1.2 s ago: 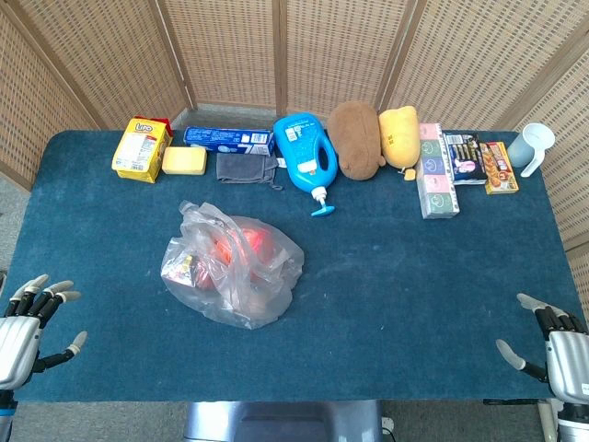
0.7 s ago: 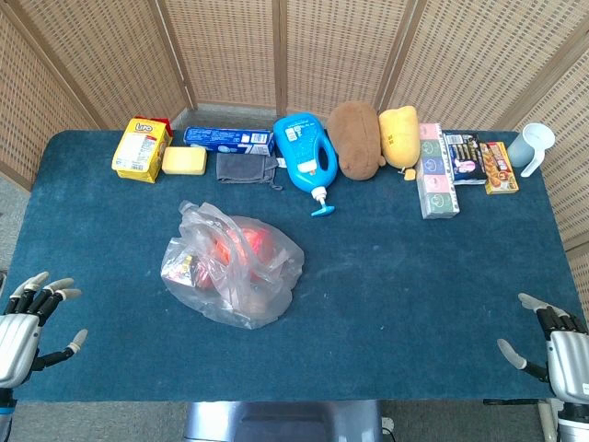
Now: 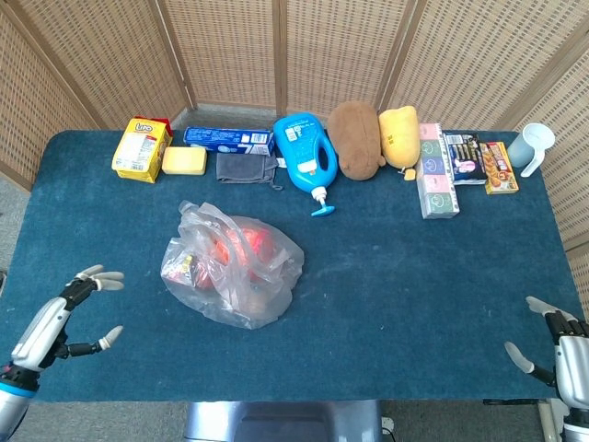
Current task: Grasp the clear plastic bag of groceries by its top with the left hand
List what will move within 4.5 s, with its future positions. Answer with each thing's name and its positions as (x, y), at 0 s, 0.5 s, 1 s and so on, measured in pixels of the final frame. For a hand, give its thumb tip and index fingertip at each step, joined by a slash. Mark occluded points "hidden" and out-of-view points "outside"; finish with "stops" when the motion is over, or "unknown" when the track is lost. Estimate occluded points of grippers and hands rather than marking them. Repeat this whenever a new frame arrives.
clear plastic bag of groceries: (233, 266) (233, 266) (235, 266) (236, 266) (236, 266) (236, 265) (236, 265) (236, 264) (232, 260) (221, 250)
left robot hand: (121, 327)/(122, 286) (148, 311)/(171, 273) (164, 289)/(196, 257) (182, 269)/(210, 241) (203, 249)/(226, 228) (224, 233)/(241, 220) (236, 219)/(258, 208) (238, 204)/(259, 201) (221, 197)/(226, 207) (205, 169)/(209, 190)
right robot hand: (507, 343)/(527, 298) (509, 343)/(530, 298) (509, 342)/(530, 298) (510, 342)/(533, 299) (515, 343)/(539, 301) (521, 347)/(545, 305) (524, 348)/(548, 306) (525, 349)/(550, 307) stops

